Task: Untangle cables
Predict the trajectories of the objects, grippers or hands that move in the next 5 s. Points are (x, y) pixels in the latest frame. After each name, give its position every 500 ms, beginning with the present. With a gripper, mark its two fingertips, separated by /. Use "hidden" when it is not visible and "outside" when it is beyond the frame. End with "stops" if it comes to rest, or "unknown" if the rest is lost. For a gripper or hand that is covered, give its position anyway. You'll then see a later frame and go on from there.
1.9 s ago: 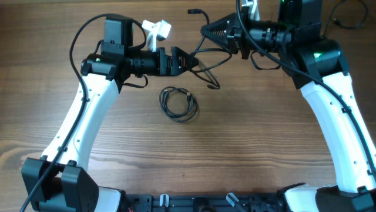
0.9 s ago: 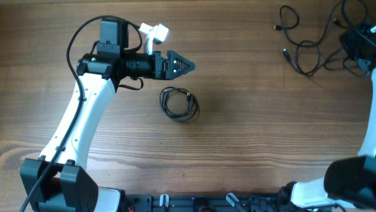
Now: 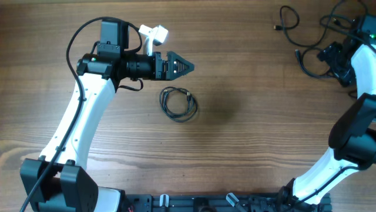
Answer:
robot's left gripper: (178, 68)/(193, 67) (176, 68)/(192, 67) (176, 68)/(192, 67) (175, 68)/(192, 67) (166, 66)/(187, 65) (163, 65)/(184, 64) stops
robot's right gripper: (325, 61)/(342, 79) (331, 72)/(331, 72) (315, 66)/(315, 67) (316, 66)/(330, 69) (303, 42)/(323, 57) (221, 64)/(241, 74) (222, 66)/(243, 74) (225, 61)/(248, 67) (225, 60)/(248, 65) (221, 56)/(244, 60) (209, 63)/(233, 68)

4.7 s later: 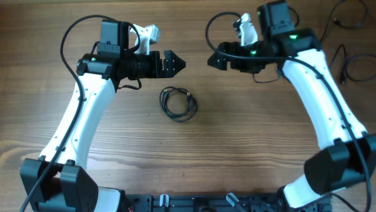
thin coiled black cable: (179, 104) (179, 104) (179, 104) (179, 104) (179, 104) (179, 104) (179, 104) (177, 106) (175, 108) (179, 104) (187, 91)
robot's left gripper: (163, 65)/(184, 64) (161, 68)/(183, 66) (125, 101)/(152, 88) (116, 101)/(142, 86) (119, 99)/(145, 85) (134, 102)/(159, 92) (153, 118)/(171, 111) (155, 115)/(165, 111) (160, 112)/(160, 112) (160, 109)/(160, 109) (168, 95)/(169, 95)
robot's right gripper: (210, 62)/(231, 65) (209, 63)/(234, 70) (189, 74)/(216, 79) (190, 79)/(217, 83) (190, 73)/(216, 77) (196, 80)/(216, 83) (196, 80)/(216, 84) (196, 80)/(216, 84) (196, 80)/(216, 84) (206, 74)/(226, 80) (209, 77)/(225, 82)

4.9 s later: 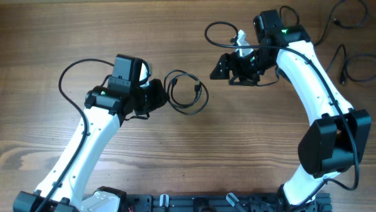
thin coiled black cable: (186, 92) (196, 89) (206, 86) (215, 83) (214, 81) (186, 72) (170, 81) (177, 92) (210, 74) (220, 67) (212, 80)
robot's left gripper: (168, 97)/(168, 97) (179, 88)/(179, 88) (177, 90)/(181, 88) (147, 96)/(155, 88) (143, 96)/(155, 84) (153, 92)/(164, 79) (151, 79)/(155, 76) (140, 94)/(141, 93) (122, 95)/(123, 93) (153, 78)/(158, 70) (155, 70)/(154, 50)
robot's right gripper: (212, 77)/(229, 82) (207, 84)/(213, 85) (214, 83)/(214, 83) (217, 81)/(217, 81) (215, 77)/(215, 77) (193, 67)/(193, 67) (174, 76)/(174, 76) (196, 83)/(197, 83) (235, 41)/(235, 41) (220, 46)/(220, 46) (200, 65)/(200, 65)

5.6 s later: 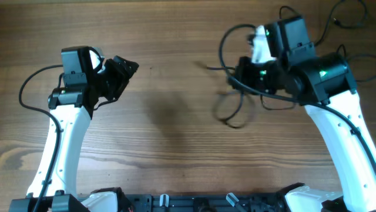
thin coiled black cable: (232, 97) (247, 96) (185, 102) (181, 91) (178, 81) (174, 71) (202, 71) (230, 72) (227, 80) (197, 91) (196, 90)
robot's left gripper: (128, 80)/(137, 66) (138, 85)/(147, 69) (152, 87)/(152, 64) (151, 73)/(151, 73) (150, 37)/(150, 37) (152, 25)/(152, 25) (153, 28)/(153, 28) (143, 46)/(143, 46) (157, 73)/(157, 73) (145, 82)/(145, 82) (146, 83)/(146, 82)
robot's right gripper: (229, 79)/(230, 79) (224, 82)/(224, 82) (177, 94)/(177, 94) (204, 88)/(233, 88) (185, 94)/(209, 88) (186, 73)/(210, 75) (224, 74)/(224, 74) (301, 51)/(301, 51) (292, 53)/(321, 72) (225, 80)/(250, 78) (207, 91)/(224, 78)

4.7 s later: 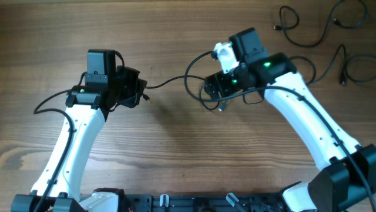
thin coiled black cable: (197, 91) (195, 89) (238, 47) (340, 78) (344, 136) (335, 124) (336, 120) (336, 128) (333, 124) (330, 120) (325, 114)
robot's left gripper: (146, 82)/(146, 82) (146, 83)/(146, 82) (144, 97)/(149, 68) stops
robot's right gripper: (206, 88)/(230, 77) (211, 88)/(216, 85) (246, 51)/(246, 51) outside outside (355, 109)/(355, 113) (330, 70)/(339, 97) (324, 88)/(343, 115) (318, 108)/(333, 125) (325, 111)/(325, 111) (296, 89)/(299, 99)

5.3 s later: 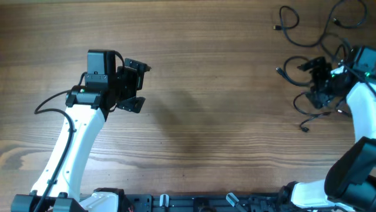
thin coiled black cable: (320, 110) (320, 110) (317, 107) (334, 123) (342, 122) (342, 117) stops
robot's left gripper: (144, 98)/(149, 68) (144, 98)/(149, 68) (144, 98)/(149, 68) (144, 98)/(149, 68) (144, 98)/(149, 69) (144, 98)/(149, 69) (142, 94)/(160, 74) (138, 93)/(158, 75) stops
robot's right gripper: (299, 67)/(307, 93) (306, 98)/(329, 121) (301, 112)/(302, 115) (320, 134)/(320, 135) (313, 117)/(315, 122) (291, 102)/(307, 125) (249, 93)/(271, 111) (217, 111)/(246, 113) (223, 113)/(253, 115) (242, 92)/(272, 96) (256, 100)/(285, 93)

